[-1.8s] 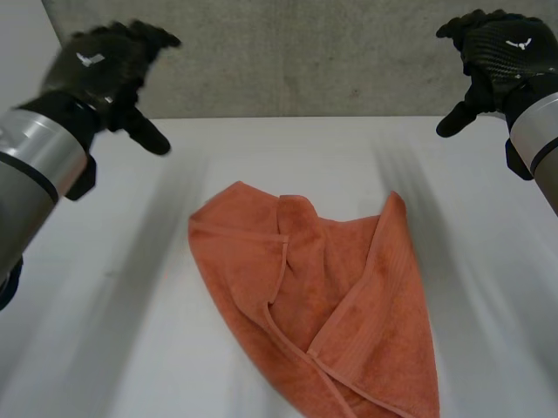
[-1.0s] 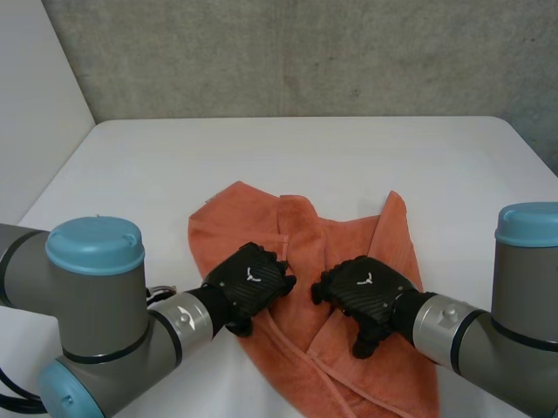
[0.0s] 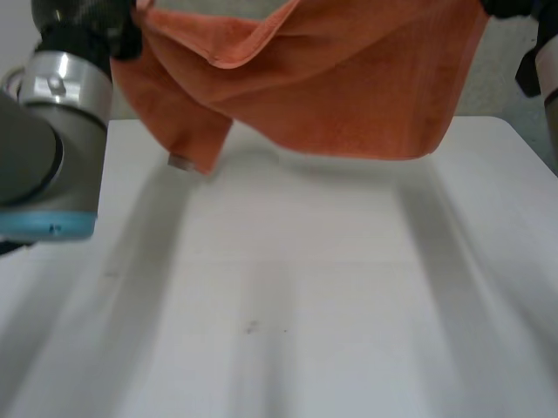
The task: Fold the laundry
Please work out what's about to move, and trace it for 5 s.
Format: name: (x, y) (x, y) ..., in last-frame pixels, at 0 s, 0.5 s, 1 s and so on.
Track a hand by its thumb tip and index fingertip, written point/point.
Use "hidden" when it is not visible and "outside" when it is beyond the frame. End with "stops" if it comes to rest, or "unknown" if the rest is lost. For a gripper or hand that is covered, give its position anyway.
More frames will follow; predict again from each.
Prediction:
orange towel: (301, 68) (292, 151) (283, 234) (281, 251) (281, 251) (281, 250) (281, 246) (283, 259) (287, 63) (297, 166) (301, 250)
left hand: (131, 50)/(139, 9) (141, 147)/(162, 100) (151, 244)/(185, 192) (166, 280)/(204, 240) (164, 285)/(198, 253) (148, 260)/(167, 245) (96, 280)/(115, 260) (84, 298)/(102, 276) outside (122, 223)/(132, 199) (87, 276)/(100, 252)
right hand: (497, 12)/(482, 0) (480, 114)/(468, 97) (463, 215)/(454, 195) (457, 241)/(448, 220) (455, 243)/(447, 223) (457, 242)/(450, 222) (480, 252)/(469, 233) (509, 271)/(489, 246) outside (465, 226)/(455, 205) (534, 260)/(514, 234)

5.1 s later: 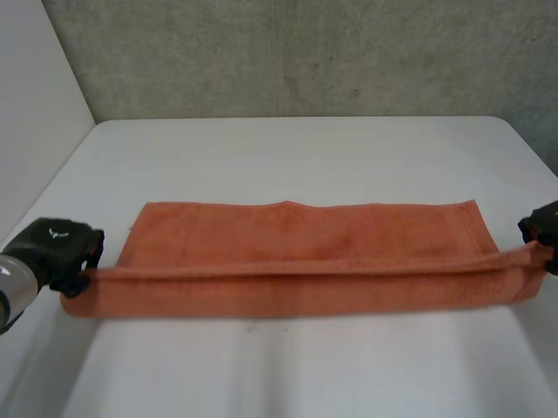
orange towel: (301, 262) (316, 243) (316, 243) (316, 243) (316, 243) (316, 243) (318, 247) (321, 251) (320, 249) (320, 247) (312, 248)
left hand: (78, 289)/(92, 266) (133, 216)/(141, 194) (152, 218)/(174, 147) (158, 245)/(180, 172) (158, 250)/(180, 176) (158, 253)/(180, 179) (157, 254)/(180, 181) (157, 255)/(180, 182) (179, 257)/(199, 185) (202, 258)/(218, 187) (214, 253)/(228, 180)
right hand: (551, 269)/(528, 241) (505, 223)/(497, 200) (488, 218)/(482, 155) (512, 267)/(504, 248) (547, 260)/(537, 233) (499, 271)/(491, 241) (385, 267)/(363, 234) (270, 264)/(235, 226) (323, 268)/(299, 237) (376, 271)/(364, 247) (388, 268)/(377, 238)

